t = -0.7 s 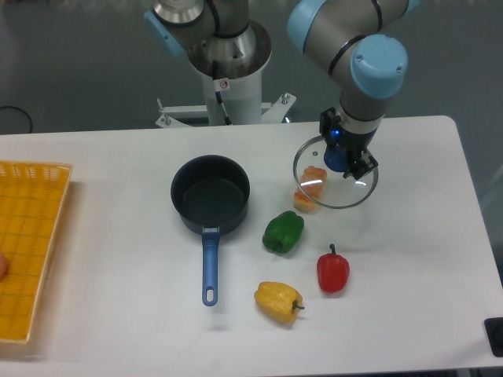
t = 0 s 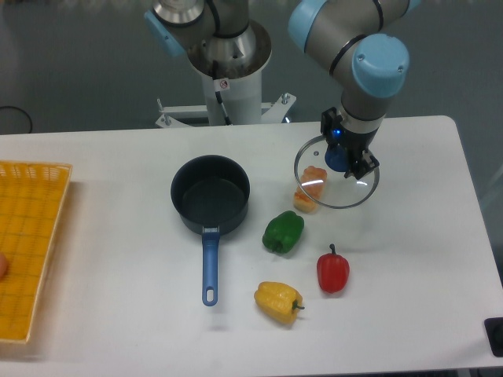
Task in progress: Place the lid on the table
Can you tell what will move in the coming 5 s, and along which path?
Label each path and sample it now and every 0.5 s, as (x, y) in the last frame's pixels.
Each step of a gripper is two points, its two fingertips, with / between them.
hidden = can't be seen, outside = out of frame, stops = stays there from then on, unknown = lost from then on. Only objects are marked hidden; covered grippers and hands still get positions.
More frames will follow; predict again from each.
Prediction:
glass lid with blue knob: (336, 171) (353, 168) (369, 166) (384, 173) (398, 183) (409, 188) (417, 189) (421, 191) stops
gripper: (348, 174)/(332, 153) (355, 172)/(339, 151) (380, 165)/(365, 143) (398, 181)/(384, 160) (411, 193)/(397, 172) (422, 191)/(409, 170) (428, 193)/(416, 172) (432, 195)/(419, 174) stops

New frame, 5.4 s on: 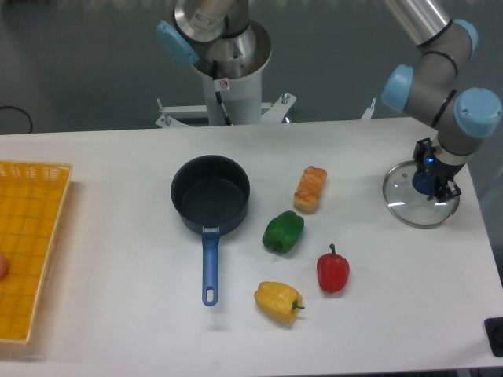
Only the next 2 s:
gripper: (431, 197)/(419, 176) (432, 198)/(418, 174) (441, 194)/(421, 162) (430, 185)/(408, 152) (402, 205)/(377, 173)

